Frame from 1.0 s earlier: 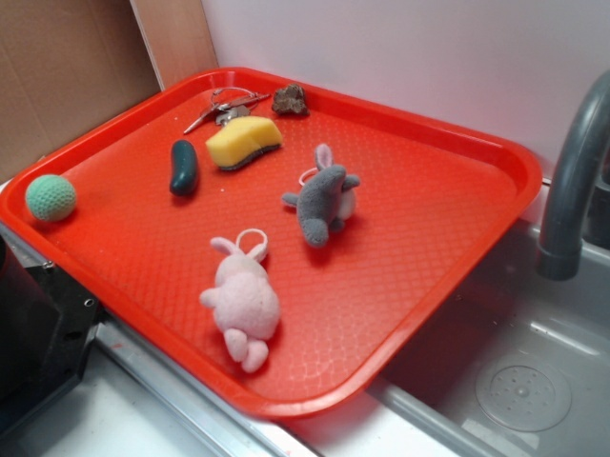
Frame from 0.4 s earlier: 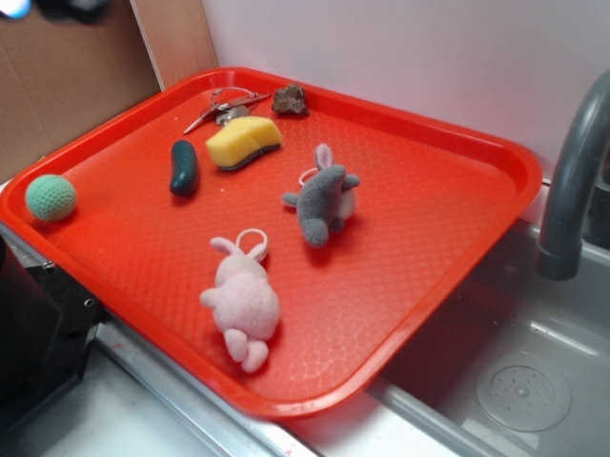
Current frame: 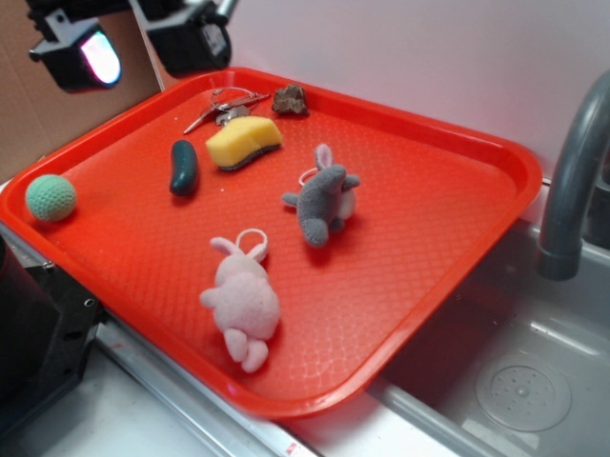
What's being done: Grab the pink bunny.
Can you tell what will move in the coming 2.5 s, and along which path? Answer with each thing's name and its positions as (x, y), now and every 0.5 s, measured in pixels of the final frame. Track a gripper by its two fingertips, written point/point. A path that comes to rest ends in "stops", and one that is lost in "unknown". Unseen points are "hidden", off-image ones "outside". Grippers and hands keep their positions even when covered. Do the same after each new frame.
pink plush bunny: (243, 301) (243, 301) (243, 301) (211, 236) (179, 170) (153, 118)
robot's right gripper: (125, 91)/(210, 74) (130, 93)/(215, 74) (221, 252)/(306, 249) (232, 319)/(313, 329) (223, 271)/(281, 288) (140, 77)/(193, 99)

